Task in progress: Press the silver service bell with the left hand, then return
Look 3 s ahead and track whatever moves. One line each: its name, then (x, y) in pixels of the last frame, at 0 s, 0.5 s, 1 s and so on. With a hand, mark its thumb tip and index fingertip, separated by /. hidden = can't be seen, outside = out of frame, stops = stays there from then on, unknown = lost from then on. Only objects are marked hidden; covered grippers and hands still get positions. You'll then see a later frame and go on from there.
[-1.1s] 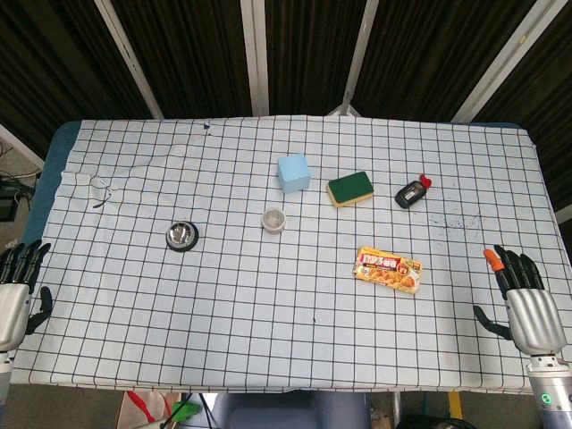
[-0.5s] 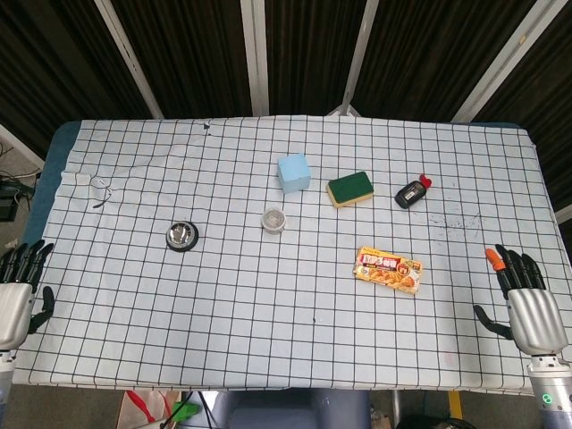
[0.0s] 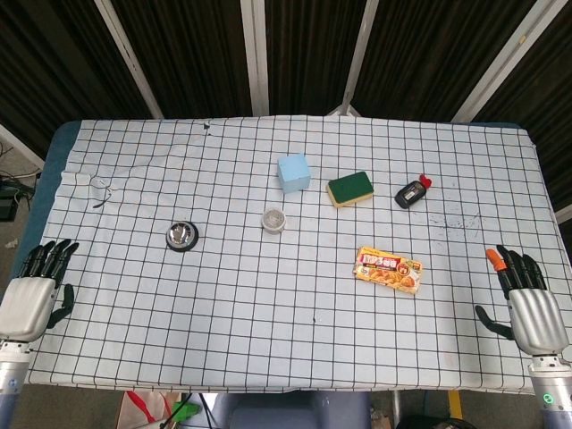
left robot hand: (69, 285)/(78, 243) (129, 252)/(144, 217) (172, 245)/(188, 213) (185, 247)/(200, 219) (187, 247)/(202, 218) (128, 256)/(140, 216) (57, 287)/(62, 244)
right robot hand: (477, 307)/(488, 250) (478, 305)/(490, 249) (481, 305)/(495, 249) (485, 305)/(499, 248) (485, 305)/(500, 248) (481, 306)/(495, 249) (476, 307)/(488, 250)

